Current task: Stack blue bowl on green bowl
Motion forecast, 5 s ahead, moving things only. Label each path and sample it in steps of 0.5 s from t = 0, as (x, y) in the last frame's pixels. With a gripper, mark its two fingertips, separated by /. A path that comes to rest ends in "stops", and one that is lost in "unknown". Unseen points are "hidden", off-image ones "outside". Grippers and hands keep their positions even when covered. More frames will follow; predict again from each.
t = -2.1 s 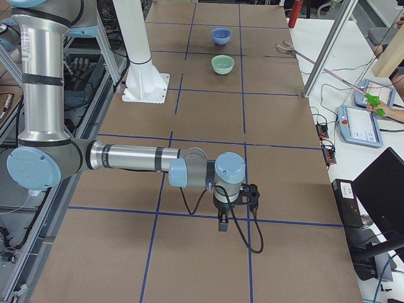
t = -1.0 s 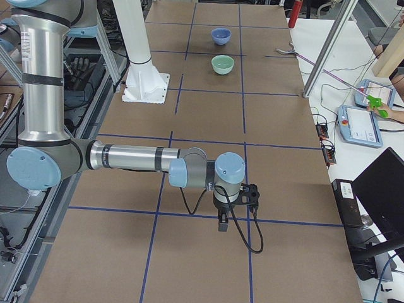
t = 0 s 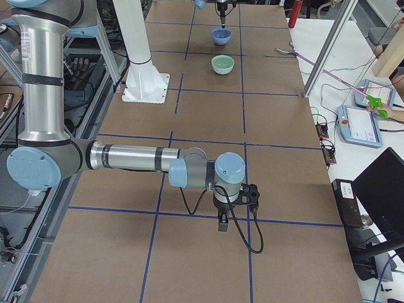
blue bowl: (221, 36) (220, 35) (218, 33) (217, 30) (219, 21) (220, 12) (221, 22) (222, 37) (223, 52) (223, 58) (223, 61)
left gripper: (223, 29)/(223, 27) (221, 29)/(221, 26) (219, 28)/(219, 26) (217, 26)/(217, 24) (218, 17)/(218, 15) (219, 8)/(219, 7) (220, 18)/(220, 16) (220, 33)/(220, 31) (221, 48)/(221, 46) (221, 51)/(221, 48) (224, 48)/(224, 45)

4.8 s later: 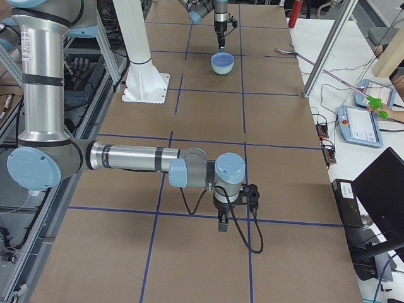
reacher tool with green handle: (337, 78) (343, 77) (348, 77) stops
left gripper: (222, 52)/(222, 49) (228, 38)/(228, 36) (234, 24)/(234, 22) outside outside outside outside outside outside outside outside

